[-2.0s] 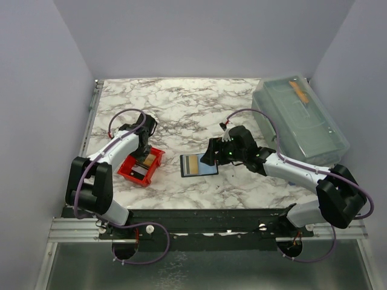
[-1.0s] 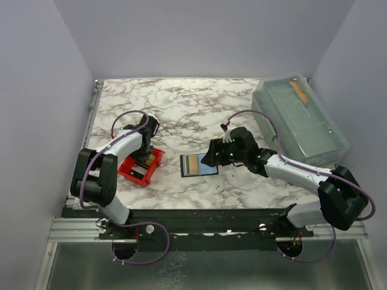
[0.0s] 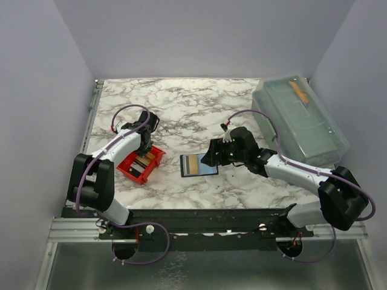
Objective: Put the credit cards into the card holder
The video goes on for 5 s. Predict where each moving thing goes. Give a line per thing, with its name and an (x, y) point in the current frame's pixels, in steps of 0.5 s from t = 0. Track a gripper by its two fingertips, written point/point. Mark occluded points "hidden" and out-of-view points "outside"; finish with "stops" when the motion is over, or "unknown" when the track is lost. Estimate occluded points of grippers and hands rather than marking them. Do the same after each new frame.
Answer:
robot's left gripper: (143, 154)/(143, 153) (140, 149)/(140, 149) (137, 153)/(142, 147) (139, 163)/(147, 153) (141, 162)/(148, 154) (143, 153)/(145, 151) (141, 153)/(143, 151) (145, 148)/(147, 147) (144, 149)/(147, 147) (145, 150)/(148, 148) (144, 152)/(147, 150)

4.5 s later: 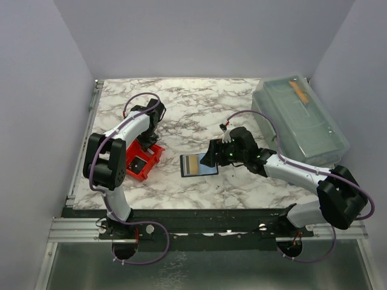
robot's left gripper: (145, 150)/(148, 148) (144, 152)/(147, 150) (145, 150)/(148, 148) (144, 147)/(152, 142) (139, 156)/(155, 145) (140, 157)/(156, 144) (140, 154)/(155, 141) (144, 153)/(156, 141) (147, 146)/(151, 141) (143, 150)/(154, 138) (144, 150)/(154, 140)

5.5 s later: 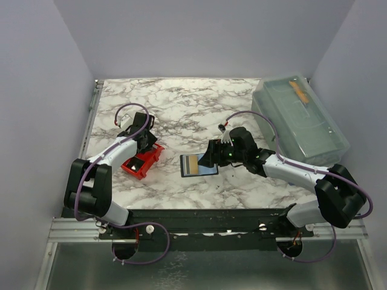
red plastic bin: (143, 159) (143, 159) (143, 158) (144, 156) (145, 154) (146, 154) (147, 152) (148, 150) (150, 147) stops
robot's left gripper: (147, 146)/(152, 141) (147, 143)/(150, 139) (145, 146)/(153, 138) (148, 142)/(151, 139) (148, 139)/(148, 139) (142, 143)/(150, 135) (151, 144)/(159, 135) (154, 138)/(158, 135) (155, 136)/(157, 135) (153, 135)/(154, 134) (153, 137)/(154, 136)
robot's right gripper: (199, 162)/(209, 161) (199, 162)/(209, 161) (199, 162)/(209, 161) (199, 162)/(209, 161) (199, 162)/(209, 161) (199, 162)/(209, 161) (199, 162)/(209, 161) (198, 162)/(209, 160) (198, 162)/(209, 160) (198, 162)/(209, 160) (180, 140)/(190, 137)

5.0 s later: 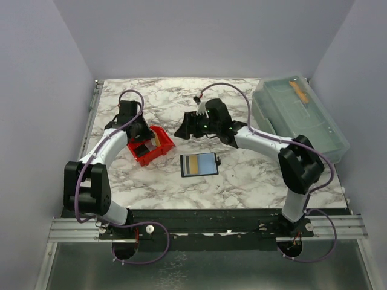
gold credit card with black stripe: (155, 140) (153, 141) hidden hidden hidden hidden hidden hidden hidden (158, 136) (169, 128)
robot's left gripper: (152, 136)/(154, 136) (150, 137)/(152, 136) (145, 141)/(146, 140) (142, 143)/(144, 142) (142, 143)/(143, 143) (143, 144)/(144, 143) (143, 142)/(144, 142) (147, 139)/(148, 138) (148, 139)/(158, 132) (139, 129)/(156, 120) (137, 122)/(155, 113)
robot's right gripper: (175, 135)/(185, 132) (160, 137)/(169, 133) (146, 149)/(152, 142) (143, 142)/(147, 138) (142, 147)/(146, 141) (142, 150)/(148, 142) (143, 147)/(146, 144) (149, 142)/(149, 142) (155, 140)/(155, 140) (156, 135)/(156, 135) (165, 121)/(165, 121)

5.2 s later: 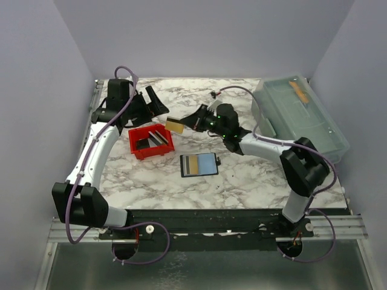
gold credit card with black stripe: (174, 125) (197, 114) (202, 108) (203, 112) (204, 125) (204, 142) (204, 140) (201, 139) (196, 151) (192, 165) (193, 164)
robot's left gripper: (152, 119)/(168, 110) (191, 120)/(197, 111) (196, 110)/(198, 105) (200, 107)/(200, 107) (203, 130)/(203, 130) (202, 140)/(202, 140) (201, 138)/(202, 138) (200, 138)/(200, 138) (191, 159)/(191, 159) (192, 163)/(192, 163) (193, 163)/(193, 163)
robot's right gripper: (182, 120)/(182, 120) (208, 106)/(208, 106) (212, 105)/(212, 105) (213, 109)/(213, 109) (208, 136)/(214, 137) (210, 142)/(211, 142) (209, 141)/(209, 141) (210, 138)/(210, 138) (210, 153)/(210, 153) (214, 162)/(214, 162) (214, 163)/(214, 163)

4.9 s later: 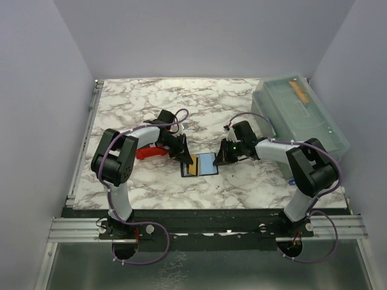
gold credit card with black stripe: (193, 165) (194, 164) (195, 163) (195, 163) (196, 162) (197, 162) (198, 163) (198, 164) (198, 164) (201, 164) (205, 164)
robot's left gripper: (193, 163)/(193, 163) (194, 162)/(194, 162) (194, 161)/(194, 161) (195, 161)/(195, 161) (196, 159)/(196, 159) (197, 159)/(197, 159) (197, 163)/(199, 162) (192, 163)/(198, 161) (193, 164)/(200, 162) (201, 163)/(208, 161) (198, 162)/(205, 160)

